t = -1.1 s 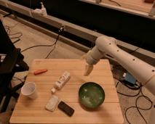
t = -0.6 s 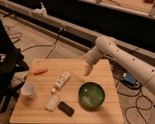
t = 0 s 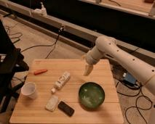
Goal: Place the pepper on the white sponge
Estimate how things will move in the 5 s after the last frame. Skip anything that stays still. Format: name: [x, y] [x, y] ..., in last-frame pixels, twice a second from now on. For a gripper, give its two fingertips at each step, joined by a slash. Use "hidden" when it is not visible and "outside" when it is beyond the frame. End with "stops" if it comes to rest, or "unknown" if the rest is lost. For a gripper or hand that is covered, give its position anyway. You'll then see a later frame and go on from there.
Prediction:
robot's right gripper: [85, 76]/[81, 61] [85, 76]/[82, 61] [85, 76]/[82, 61] [81, 72]/[78, 58] [65, 67]/[62, 53] [59, 67]/[55, 53] [59, 68]/[55, 54] [51, 71]/[47, 58] [45, 72]/[41, 60] [42, 76]/[38, 66] [40, 76]/[38, 71]

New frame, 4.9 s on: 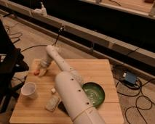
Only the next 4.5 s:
red pepper: [40, 72] [42, 68] [47, 61] [52, 66] [55, 74] [52, 83] [50, 87] [45, 94] [40, 101] [39, 103]
robot's right gripper: [40, 77]/[38, 70] [42, 70]/[41, 68] [48, 62]/[47, 60] [55, 65]/[54, 63] [57, 77]/[55, 74] [54, 88]/[52, 85] [54, 88]/[52, 85] [48, 97]/[45, 94] [42, 108]/[35, 100] [44, 111]/[35, 98]

